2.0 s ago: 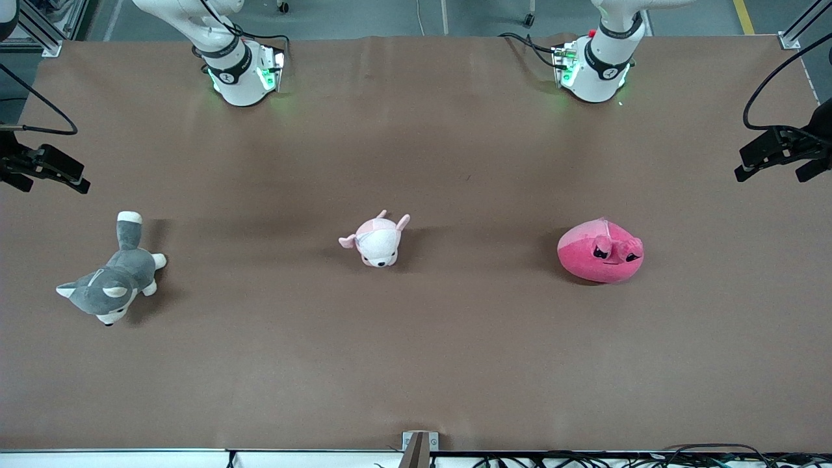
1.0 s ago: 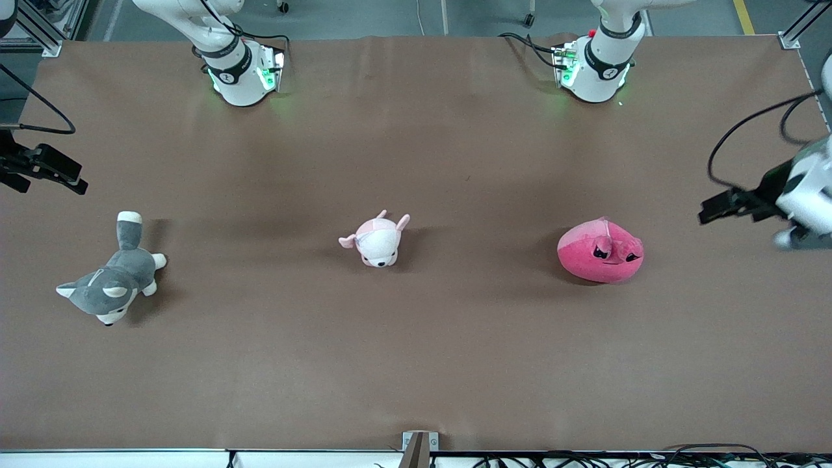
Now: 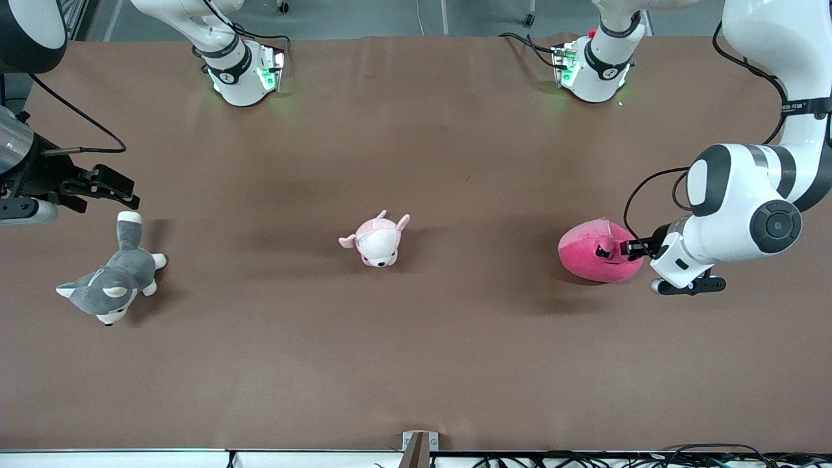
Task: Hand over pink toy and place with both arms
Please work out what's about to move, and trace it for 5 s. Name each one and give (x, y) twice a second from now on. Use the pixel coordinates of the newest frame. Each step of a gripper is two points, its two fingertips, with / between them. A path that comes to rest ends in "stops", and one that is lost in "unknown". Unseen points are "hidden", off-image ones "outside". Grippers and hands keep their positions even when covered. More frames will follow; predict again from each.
round bright pink plush toy: (601, 252) (611, 260) (574, 272) (493, 250) (413, 227) (338, 205) stops
robot's left gripper: (624, 251)/(648, 249) (637, 252)/(641, 251) (597, 257)/(601, 256) (508, 222)/(512, 222) (393, 186)/(397, 186) (340, 177)/(344, 177) (336, 175)/(340, 175) stops
robot's right gripper: (87, 208)/(135, 204) (96, 215)/(143, 213) (133, 215)/(172, 210) (170, 211)/(198, 203) (187, 206)/(211, 198) (214, 192)/(237, 185) (236, 180)/(261, 176) (256, 167)/(282, 160) (268, 162)/(295, 155) (279, 178)/(308, 171) (288, 177)/(317, 170)

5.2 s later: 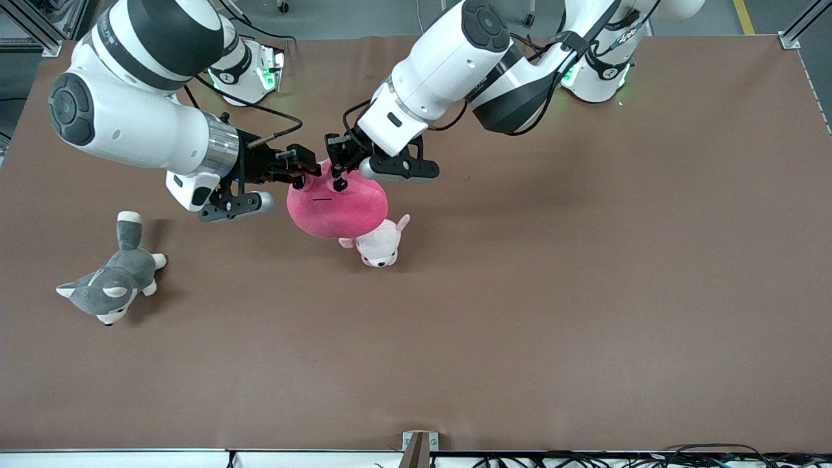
round bright pink plush toy: (338, 203) (338, 203) (294, 203) (213, 226) (212, 261) (230, 269) (242, 266) (244, 262) (242, 265) (239, 269) (235, 272)
robot's left gripper: (333, 173)/(337, 174) (333, 173)/(337, 173) (323, 172)/(352, 176) (348, 147)/(397, 154) (510, 125)/(566, 131) (697, 174)/(755, 175) (751, 188)/(810, 190) stops
robot's right gripper: (292, 177)/(319, 170) (306, 173)/(311, 171) (280, 174)/(284, 173) (167, 205)/(170, 204) (190, 247)/(193, 245) (210, 254)/(212, 252) (215, 249)/(217, 247) (214, 248)/(215, 246) (213, 248)/(214, 245) (186, 266)/(199, 248) (121, 251)/(149, 236)

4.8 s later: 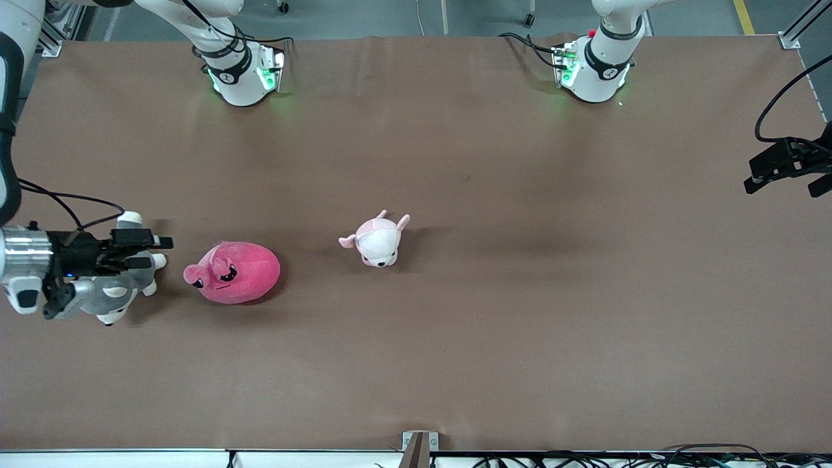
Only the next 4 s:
robot's left gripper: (749, 189)/(809, 192) (745, 190)/(805, 193) (740, 189)/(801, 192) (743, 188)/(804, 191) (742, 188)/(803, 191) (742, 188)/(804, 191) (739, 183)/(799, 186) (723, 174)/(778, 176) (719, 173)/(774, 175)
robot's right gripper: (150, 261)/(171, 243) (88, 239)/(124, 231) (48, 221)/(95, 223) (30, 217)/(79, 221) (19, 215)/(70, 219) (38, 204)/(86, 206) (35, 197)/(87, 199) (40, 193)/(91, 196) (41, 193)/(92, 195)

